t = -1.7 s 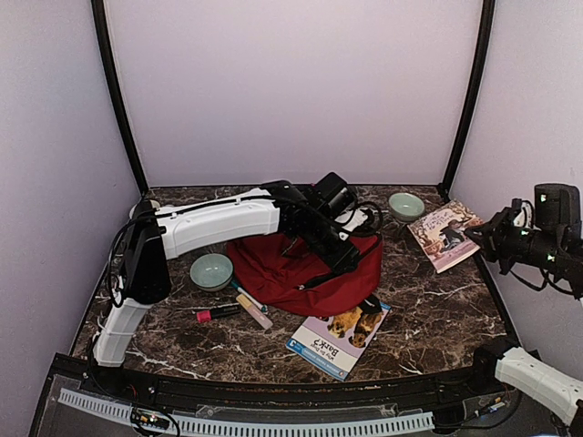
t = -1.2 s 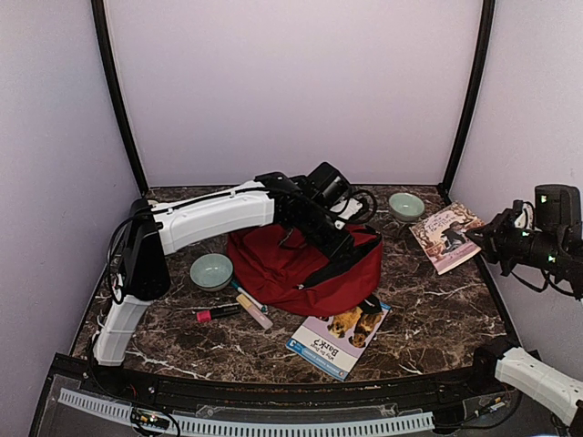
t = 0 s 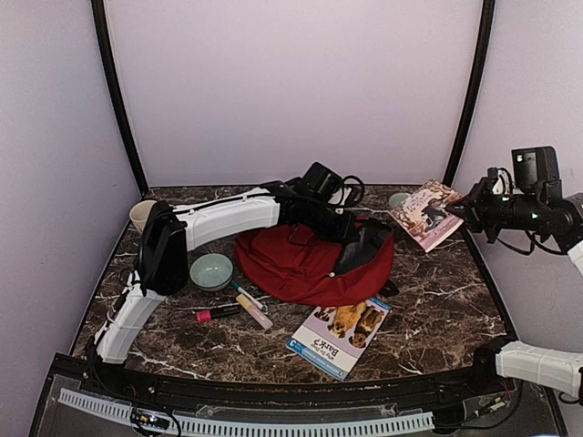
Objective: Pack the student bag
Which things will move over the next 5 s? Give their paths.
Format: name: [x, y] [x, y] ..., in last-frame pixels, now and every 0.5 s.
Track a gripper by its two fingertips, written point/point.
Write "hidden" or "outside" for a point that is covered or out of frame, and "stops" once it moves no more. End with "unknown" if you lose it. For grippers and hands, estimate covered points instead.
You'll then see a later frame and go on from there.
pink illustrated book: [429, 216] [415, 238] [403, 245] [384, 250] [365, 251] [350, 254] [340, 248] [338, 247] [350, 251] [359, 261] [359, 262]
robot's left gripper: [358, 241]/[359, 241] [342, 249]/[343, 249] [352, 230]/[353, 230] [361, 238]/[361, 238] [362, 236]/[363, 236] [356, 233]/[357, 233] [353, 233]/[354, 233] [355, 232]/[355, 232] [357, 240]/[358, 240] [360, 243]/[361, 243] [361, 244]/[361, 243]
robot's right gripper: [447, 208]/[448, 210] [437, 232]/[437, 234] [428, 239]/[428, 240] [402, 245]/[403, 247] [374, 241]/[375, 243] [359, 244]/[359, 245] [349, 232]/[350, 233] [347, 227]/[348, 228] [363, 229]/[369, 233] [392, 222]/[408, 234] [400, 241]/[413, 255]

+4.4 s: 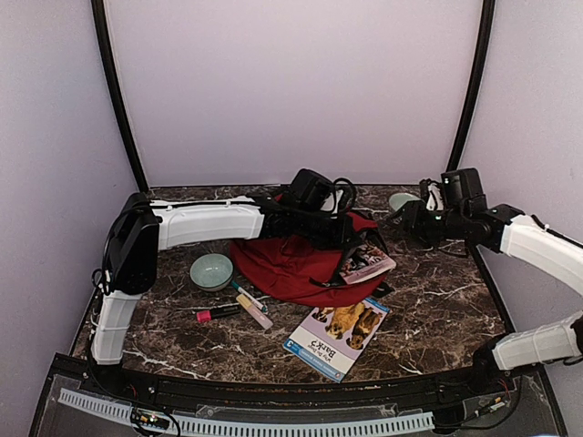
pink illustrated book: [359, 261] [359, 262] [358, 262] [352, 261] [334, 258] [324, 257] stops
robot's left gripper: [360, 244]/[361, 244] [360, 244]/[361, 244] [361, 242]/[362, 242] [362, 241]/[362, 241] [362, 242]/[363, 242] [356, 245]/[356, 245] [351, 243]/[352, 243] [323, 222]/[324, 222] [310, 230]/[322, 228] [274, 224]/[293, 226] [261, 312]/[277, 321]
robot's right gripper: [386, 221]/[400, 232] [404, 227]/[418, 240] [386, 260]/[396, 271] [379, 260]/[381, 261] [354, 247]/[355, 248] [342, 253]/[344, 255] [365, 238]/[377, 246] [393, 240]/[407, 250] [404, 258]/[418, 267] [397, 272]/[412, 283] [384, 282]/[406, 304]

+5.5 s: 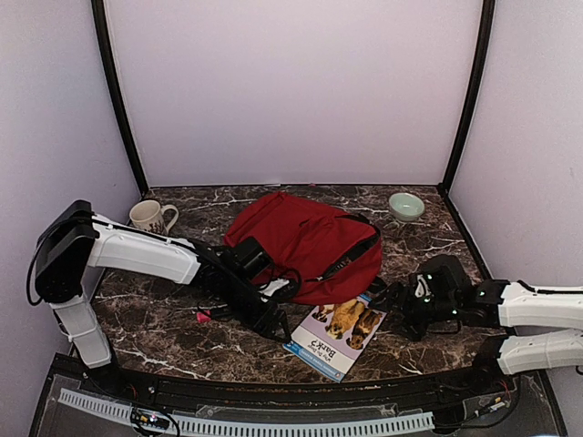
Why Do Dogs Bark book: [336, 337] [333, 334] [351, 333] [370, 327] [400, 305] [399, 247] [394, 196] [359, 202] [337, 229] [336, 241] [337, 246]
robot's left gripper: [274, 335]/[289, 341] [293, 351]/[308, 352] [318, 352]/[332, 350] [338, 352]/[349, 349] [345, 352]/[363, 354] [291, 245]/[309, 250] [259, 198]/[279, 205] [259, 189]/[272, 196] [287, 166]/[289, 164] [319, 202]/[321, 199] [288, 178]/[299, 178]
robot's right gripper: [370, 305]/[390, 327] [359, 311]/[370, 324] [371, 326]/[376, 333] [378, 322]/[378, 322] [416, 301]/[416, 302] [409, 249]/[410, 249] [401, 194]/[402, 194] [361, 199]/[362, 199] [347, 233]/[347, 232] [349, 241]/[349, 240] [353, 247]/[353, 246]

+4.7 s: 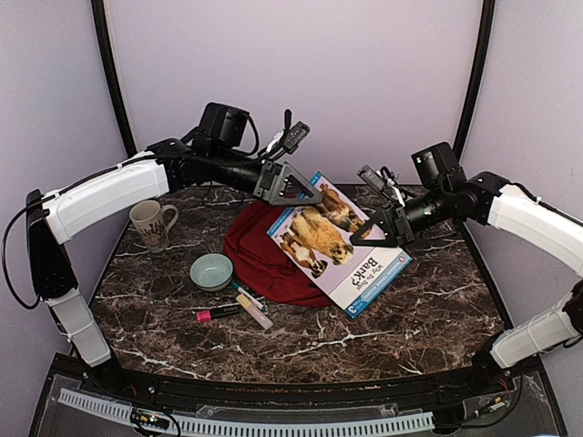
Why Do Dogs Bark book: [339, 244] [335, 248] [331, 242] [320, 227] [313, 206] [320, 177] [327, 173] [338, 173] [391, 174] [440, 189] [447, 201]
robot's left gripper: [314, 199]/[319, 198] [300, 187]/[304, 184] [312, 210]/[311, 207] [302, 217]/[302, 217] [291, 181]/[292, 181] [294, 156]/[294, 155] [300, 152]/[300, 151] [303, 160]/[301, 151] [303, 172]/[314, 159] [325, 221]/[346, 223] [349, 250]/[368, 256]
robot's right gripper: [351, 242]/[351, 242] [353, 247]/[353, 247] [351, 241]/[350, 240] [349, 229]/[352, 224] [385, 213]/[389, 217] [387, 185]/[384, 196] [371, 183]/[369, 187] [373, 182]/[372, 183] [420, 173]/[421, 174] [458, 190]/[459, 190] [459, 203]/[460, 204]

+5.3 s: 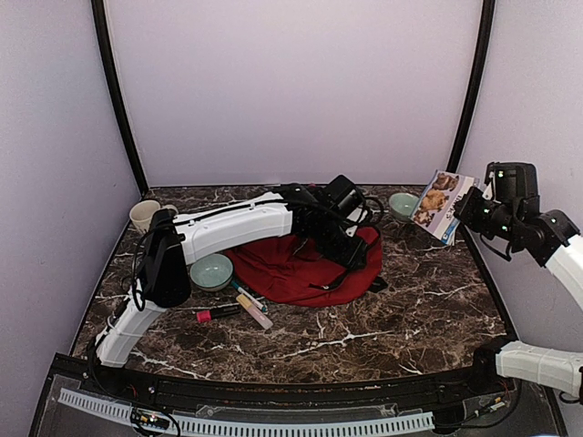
Why Do Dogs Bark book: [445, 207] [443, 208] [438, 211] [435, 214] [425, 217] [405, 233] [381, 245] [369, 256] [365, 251] [367, 247] [361, 247]
robot's left gripper: [347, 259]/[363, 266] [346, 253]/[361, 260] [351, 262]/[352, 262] [346, 251]/[347, 252] [333, 239]/[334, 239] [330, 234]/[330, 234] [329, 237]/[330, 237] [331, 239]/[332, 239] [332, 238]/[332, 238] [341, 240]/[341, 240] [344, 233]/[345, 233]
robot's right gripper: [457, 205]/[458, 205] [455, 206]/[456, 206] [453, 208]/[454, 209] [450, 212]/[451, 212] [447, 213]/[448, 214] [431, 224]/[432, 225] [412, 240]/[412, 242] [399, 252]/[399, 253] [391, 245]/[392, 246] [395, 242]/[395, 243] [384, 242]/[384, 243]

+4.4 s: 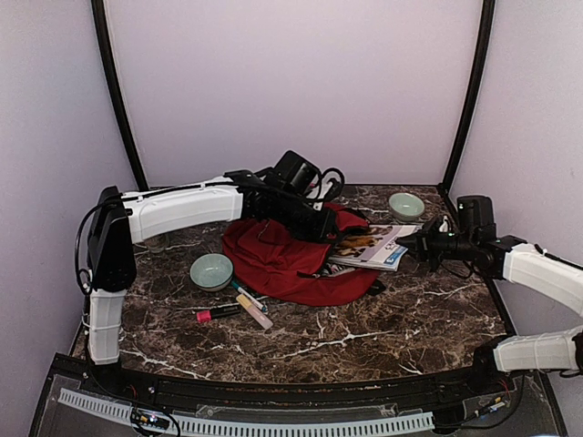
red backpack: [303, 249] [305, 249] [305, 248] [306, 246] [304, 243] [300, 240] [308, 245] [316, 253] [317, 259] stops
pink illustrated book: [326, 260] hidden hidden hidden [329, 257] [324, 251] [335, 257] [345, 265] hidden hidden hidden
Why Do Dogs Bark book: [368, 247] [362, 247] [347, 248] [338, 244] [315, 242] [307, 238] [323, 243] [336, 252] [343, 258] stops
robot's left gripper: [340, 240]/[341, 241] [344, 233]/[345, 233] [345, 232]/[346, 232] [351, 227]/[352, 227] [356, 233]/[356, 233] [356, 228]/[356, 228] [361, 229]/[361, 229] [365, 229]/[366, 229] [352, 240]/[353, 240] [333, 265]/[338, 265] [324, 250]/[344, 250]
robot's right gripper: [397, 242]/[397, 243] [385, 242]/[386, 243] [365, 245]/[365, 246] [359, 240]/[359, 240] [338, 228]/[338, 229] [333, 227]/[334, 228] [339, 218]/[357, 231] [359, 235]/[382, 253] [390, 226]/[409, 246] [426, 242]/[441, 267] [415, 237]/[437, 257]

